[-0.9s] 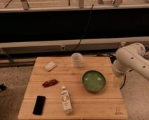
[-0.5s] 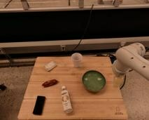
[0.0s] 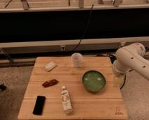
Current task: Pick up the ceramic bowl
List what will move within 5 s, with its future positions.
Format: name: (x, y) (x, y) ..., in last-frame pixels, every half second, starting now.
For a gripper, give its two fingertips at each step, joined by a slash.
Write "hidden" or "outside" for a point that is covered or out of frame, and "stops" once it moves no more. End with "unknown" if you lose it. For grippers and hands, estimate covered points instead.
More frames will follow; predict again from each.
robot's right gripper: (115, 87)/(110, 70) (115, 87)/(110, 70) (112, 88)/(107, 71) (109, 89)/(103, 73) (105, 91)/(97, 76) (103, 93)/(96, 80) (103, 94)/(95, 80) (104, 94)/(95, 80) (104, 94)/(95, 80) stops

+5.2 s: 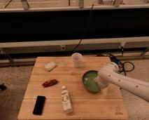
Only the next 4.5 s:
green ceramic bowl: (94, 81) (94, 81) (93, 80) (92, 78) (91, 76) (90, 74) (90, 73) (89, 72) (89, 71) (88, 71)
robot's right gripper: (103, 95)/(94, 81) (102, 95)/(94, 82) (100, 92)/(95, 84) (98, 87)/(96, 84) (97, 84)/(97, 83) (97, 81)/(96, 81) (96, 79)/(96, 79) (96, 78)/(95, 78) (95, 78)/(95, 77) (95, 77)/(94, 76)

